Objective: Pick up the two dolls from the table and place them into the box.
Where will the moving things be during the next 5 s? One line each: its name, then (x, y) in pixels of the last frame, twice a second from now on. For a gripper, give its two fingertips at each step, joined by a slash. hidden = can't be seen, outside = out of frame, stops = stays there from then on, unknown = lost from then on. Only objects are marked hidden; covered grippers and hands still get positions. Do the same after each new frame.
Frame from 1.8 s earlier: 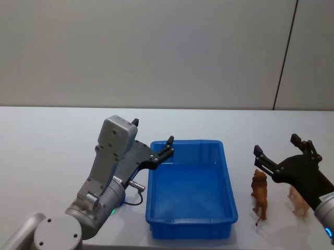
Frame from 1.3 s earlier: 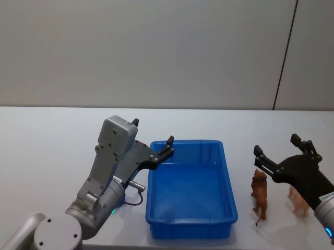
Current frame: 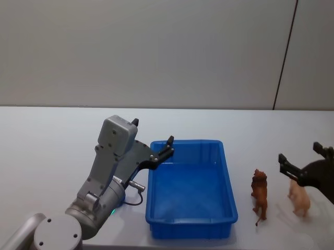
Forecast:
pink toy pig: (299, 196) (299, 196) (299, 196) (299, 196) (298, 181) (296, 167) (281, 148) (248, 146) (221, 179) (209, 207) (209, 207)
robot's right gripper: (280, 160)/(312, 148) (290, 178)/(321, 165) (289, 193)/(319, 181) (285, 205)/(311, 194) (290, 203)/(304, 198) (290, 184)/(301, 180) (273, 156)/(284, 152) (235, 159)/(246, 153) (207, 175)/(221, 166) (194, 180)/(222, 164) (214, 170)/(244, 156)

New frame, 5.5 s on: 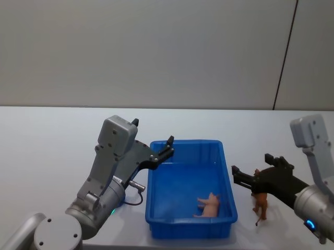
brown toy lion: (259, 194) (259, 194) (260, 194) (260, 193) (258, 189) (243, 172) (229, 154) (213, 150) (195, 166) (184, 176) (184, 176)
robot's right gripper: (234, 172)/(264, 160) (242, 183)/(272, 171) (244, 193)/(273, 182) (246, 201)/(271, 192) (254, 200)/(265, 196) (252, 179)/(261, 176) (229, 153)/(238, 150) (205, 162)/(221, 155) (201, 161)/(230, 148) (222, 154)/(251, 141) (231, 152)/(260, 139)

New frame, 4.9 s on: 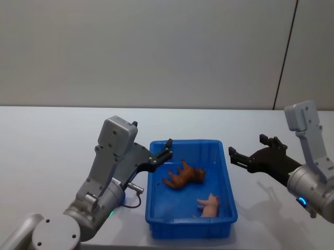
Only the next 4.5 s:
round blue toy: (115, 196) (115, 196) (115, 196) (115, 196) (115, 195) (115, 194) (114, 192) (120, 178) (141, 155) (159, 146)
robot's left gripper: (133, 124)/(167, 140) (115, 144)/(149, 157) (101, 170)/(134, 182) (95, 185)/(125, 197) (93, 186)/(121, 199) (99, 184)/(124, 197) (109, 185)/(123, 194) (113, 169)/(125, 177) (142, 144)/(151, 152) (163, 130)/(180, 148)

